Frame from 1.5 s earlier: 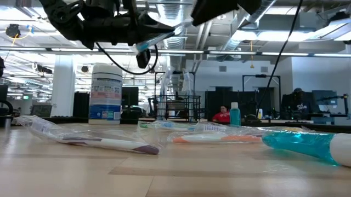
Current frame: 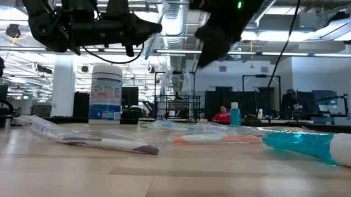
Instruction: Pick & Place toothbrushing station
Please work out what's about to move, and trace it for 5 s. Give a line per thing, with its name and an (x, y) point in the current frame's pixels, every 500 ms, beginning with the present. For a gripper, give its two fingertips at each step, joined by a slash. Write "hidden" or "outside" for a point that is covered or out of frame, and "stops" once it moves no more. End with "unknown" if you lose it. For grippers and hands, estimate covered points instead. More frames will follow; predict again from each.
wrapped blue toothbrush: (155, 31) (155, 30) (155, 30) (155, 29) (155, 29) (155, 25) (159, 24) (167, 29) (170, 29) stops
robot's left gripper: (162, 28)/(162, 28) (161, 29)/(161, 28) (160, 26)/(160, 25) (161, 25)/(161, 24) (161, 25)/(161, 24) (162, 19)/(162, 18) (164, 17)/(164, 16) (175, 27)/(176, 26) (175, 25)/(175, 24) stops
robot's right gripper: (198, 71)/(201, 67) (185, 24)/(187, 26) (197, 7)/(197, 13) (176, 10)/(177, 15) (172, 5)/(172, 10) (171, 5)/(172, 11) (172, 6)/(172, 11) (171, 7)/(172, 12) (172, 11)/(172, 16) (175, 7)/(176, 13) (175, 0)/(176, 6)

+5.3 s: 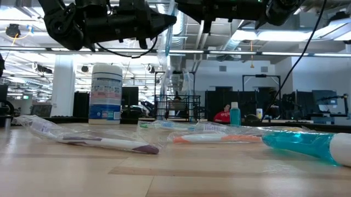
wrapped blue toothbrush: (171, 25) (172, 25) (174, 30) (176, 37) (185, 54) (189, 58) (193, 63) (196, 66) (192, 71) (190, 79) (189, 87)
robot's left gripper: (176, 19)/(176, 19) (178, 20)/(179, 19) (178, 21)/(179, 18) (163, 24)/(163, 20) (160, 27)/(160, 23) stops
robot's right gripper: (175, 1)/(176, 6) (174, 1)/(175, 6) (174, 7)/(174, 8) (176, 17)/(176, 17) (184, 36)/(184, 36) (190, 45)/(190, 45) (193, 48)/(193, 48) (194, 49)/(194, 49) (192, 51)/(192, 51) (187, 68)/(187, 68) (188, 74)/(188, 74)

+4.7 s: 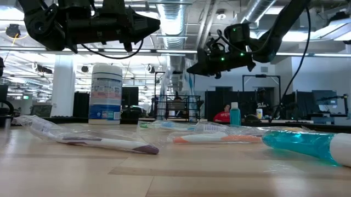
wrapped blue toothbrush: (190, 83) (189, 89) (189, 95) stops
robot's right gripper: (187, 71)/(187, 71) (186, 78)/(186, 78) (185, 82)/(185, 82) (184, 82)/(186, 84) (189, 74)/(193, 76) (195, 74)/(198, 76) (194, 77)/(195, 80) (195, 78)/(195, 80) (191, 113)/(190, 114) (195, 126)/(194, 126) (197, 132)/(196, 131)

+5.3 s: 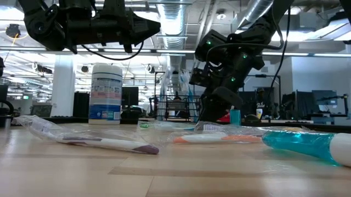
wrapped blue toothbrush: (192, 129) (191, 127) (197, 91) (193, 47) (187, 22) (186, 15) (186, 9) stops
robot's left gripper: (160, 29)/(161, 25) (160, 29)/(161, 25) (160, 29)/(161, 25) (160, 28)/(161, 25) (158, 21)/(159, 17) outside outside outside outside outside outside
robot's right gripper: (197, 132)/(197, 132) (193, 127)/(192, 127) (190, 87)/(190, 87) (190, 42)/(190, 42) (183, 16)/(183, 16) (181, 6)/(181, 6) (181, 3)/(181, 3) (181, 2)/(181, 2) (181, 2)/(181, 2) (181, 2)/(181, 2) (181, 3)/(181, 5)

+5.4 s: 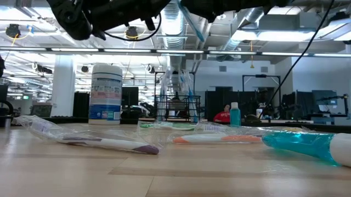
wrapped blue toothbrush: (186, 15) (168, 31) (161, 44) (155, 58) (153, 71) (156, 71) (160, 76) (162, 84) (161, 91) (161, 94) (161, 94)
robot's left gripper: outside (165, 8)/(165, 8) (160, 29)/(160, 29) (155, 42)/(155, 42) (154, 57)/(154, 57) (158, 50)/(158, 50) (163, 61)/(163, 61) (163, 70)/(163, 70) (164, 78)/(164, 78) (164, 82)/(165, 81) (160, 85)/(162, 84)
robot's right gripper: (181, 4)/(181, 7) (181, 5)/(181, 9) (181, 7)/(182, 11) (181, 7)/(182, 11) (182, 7)/(182, 11) (182, 10)/(182, 14) (183, 14)/(183, 18) (183, 15)/(183, 19) (183, 15)/(183, 19) (184, 19)/(184, 22) (184, 19)/(184, 22)

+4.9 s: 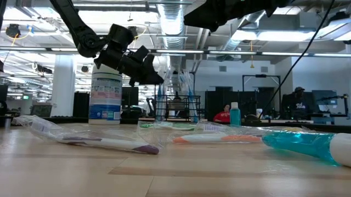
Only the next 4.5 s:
robot's left gripper: (162, 83)/(163, 82) (160, 86)/(163, 84) (158, 87)/(163, 84) (156, 81)/(160, 79) (144, 74)/(147, 71) (149, 64)/(149, 60) (163, 74)/(164, 71) (182, 90)/(183, 88) (189, 107)/(190, 107) (187, 110)/(188, 110)
robot's right gripper: (184, 19)/(184, 22) (184, 19)/(184, 22) (184, 19)/(184, 23) (184, 19)/(184, 23) (186, 23)/(186, 27) (190, 32)/(189, 36) (190, 32)/(189, 36) (192, 36)/(191, 40) stops

